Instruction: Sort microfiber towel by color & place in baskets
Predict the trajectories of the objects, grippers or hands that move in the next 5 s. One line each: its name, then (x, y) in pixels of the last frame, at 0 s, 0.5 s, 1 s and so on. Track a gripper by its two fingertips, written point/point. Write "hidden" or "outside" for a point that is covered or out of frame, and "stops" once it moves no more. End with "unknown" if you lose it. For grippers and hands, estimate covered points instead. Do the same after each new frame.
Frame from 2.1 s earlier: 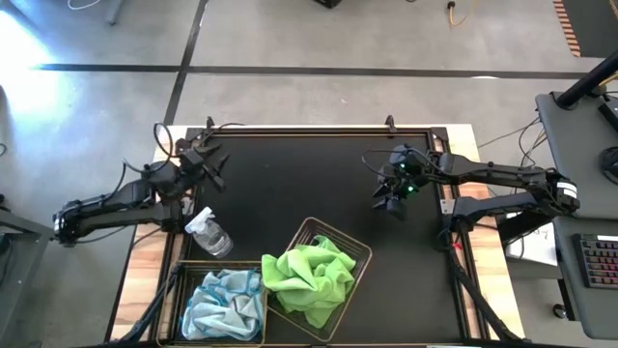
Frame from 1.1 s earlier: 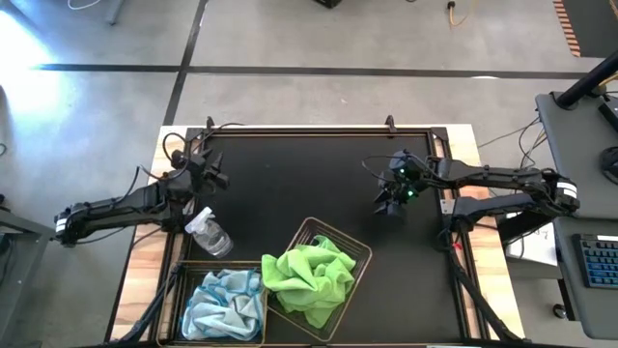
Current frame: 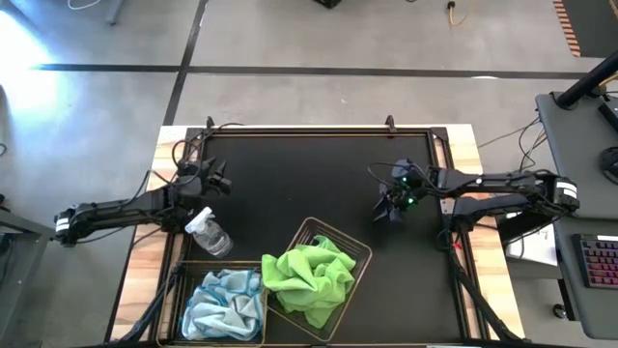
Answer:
right gripper: (373, 210)/(373, 221) (368, 210)/(371, 221) (370, 205)/(373, 217) (372, 201)/(375, 212) (375, 196)/(379, 208) (383, 190)/(387, 202) (396, 187)/(402, 201) (409, 190)/(415, 205) (404, 192)/(410, 207) (395, 200)/(401, 214) (395, 200)/(401, 214)

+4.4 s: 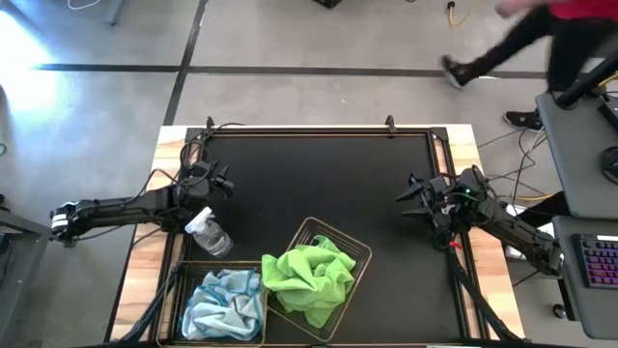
wire basket with green towels: (317, 279) (317, 279) (317, 279) (317, 279) (317, 279) (317, 279) (318, 283) (321, 292) (325, 302) stops
left gripper: (218, 160)/(229, 164) (218, 159)/(228, 164) (218, 157)/(227, 163) (216, 154)/(224, 161) (209, 147)/(216, 153) (207, 145)/(215, 150) stops

